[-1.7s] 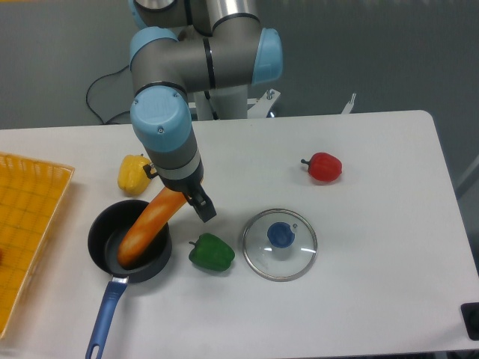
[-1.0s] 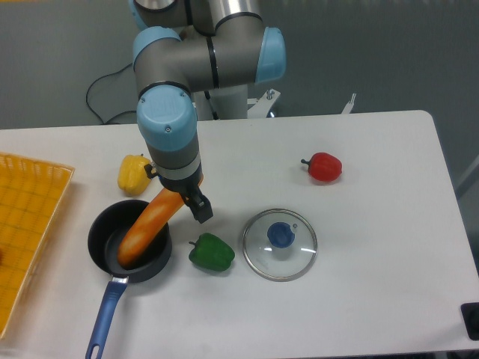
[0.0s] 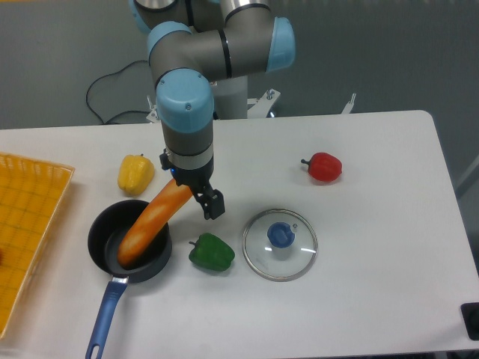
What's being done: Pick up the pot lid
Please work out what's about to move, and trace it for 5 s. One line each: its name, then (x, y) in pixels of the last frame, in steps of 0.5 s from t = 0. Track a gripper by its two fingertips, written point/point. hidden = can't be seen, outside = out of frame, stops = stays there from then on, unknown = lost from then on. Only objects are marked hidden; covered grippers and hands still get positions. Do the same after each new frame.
gripper: (208, 215)/(182, 184) (226, 217)/(197, 187) (248, 223)/(219, 193) (268, 227)/(242, 195) (279, 234)/(253, 202) (291, 232)/(264, 201) (294, 238)/(267, 209) (294, 241)/(268, 211) (294, 243)/(267, 214) (294, 243)/(267, 213) (283, 232)/(258, 203)

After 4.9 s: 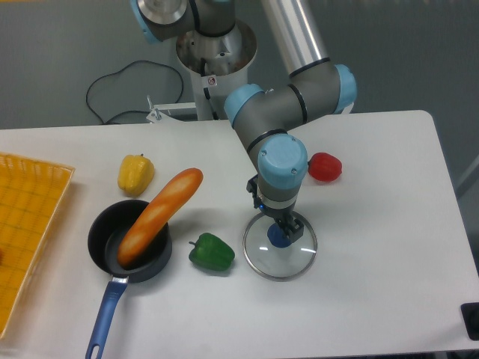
gripper: (285, 232)/(259, 203) (270, 226)/(246, 196) (269, 220)/(245, 190) (275, 233)/(251, 203) (289, 243)/(263, 214) (293, 251)/(268, 222) (294, 253)/(268, 224) (294, 253)/(270, 226) (293, 249)/(277, 230) (291, 245)/(279, 231) (292, 238)/(280, 224)

